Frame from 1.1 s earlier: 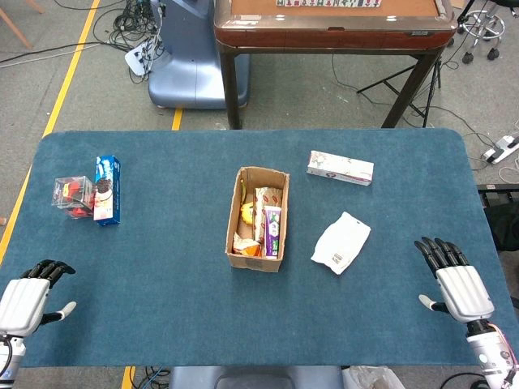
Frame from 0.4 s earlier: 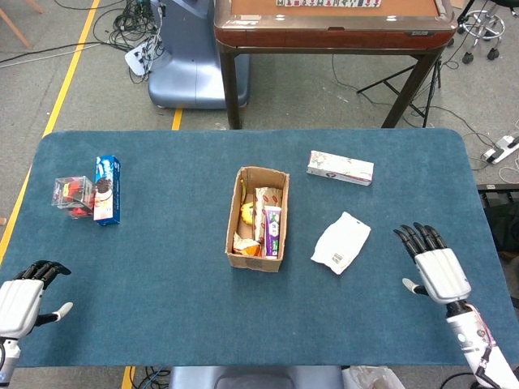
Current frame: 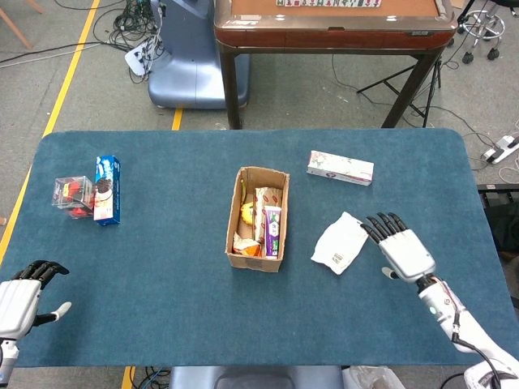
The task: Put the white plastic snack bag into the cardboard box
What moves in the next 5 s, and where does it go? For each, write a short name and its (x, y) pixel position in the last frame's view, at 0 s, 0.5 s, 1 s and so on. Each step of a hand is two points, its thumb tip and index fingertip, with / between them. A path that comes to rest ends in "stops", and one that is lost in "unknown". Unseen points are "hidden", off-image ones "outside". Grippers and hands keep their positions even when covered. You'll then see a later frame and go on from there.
white plastic snack bag: (341, 242) (342, 243) (342, 244) (346, 249) (345, 249) (329, 226) (299, 209) (272, 207) (257, 210) (253, 211) (253, 211)
left robot hand: (70, 304)/(69, 272) (69, 304)/(68, 272) (66, 304)/(64, 272) (66, 304)/(64, 272) (66, 304)/(63, 272) (66, 304)/(63, 273) (65, 305)/(63, 273) (65, 305)/(62, 273) (65, 306)/(63, 274) (74, 308)/(73, 277) (87, 311)/(88, 282)
right robot hand: (383, 269)/(361, 225) (357, 260)/(329, 221) (337, 259)/(312, 229) (335, 258)/(317, 239) (333, 253)/(315, 236) (316, 241)/(294, 216) (280, 231)/(258, 207) (260, 233)/(234, 203) (259, 234)/(231, 198) (308, 244)/(285, 203) (384, 263)/(370, 215)

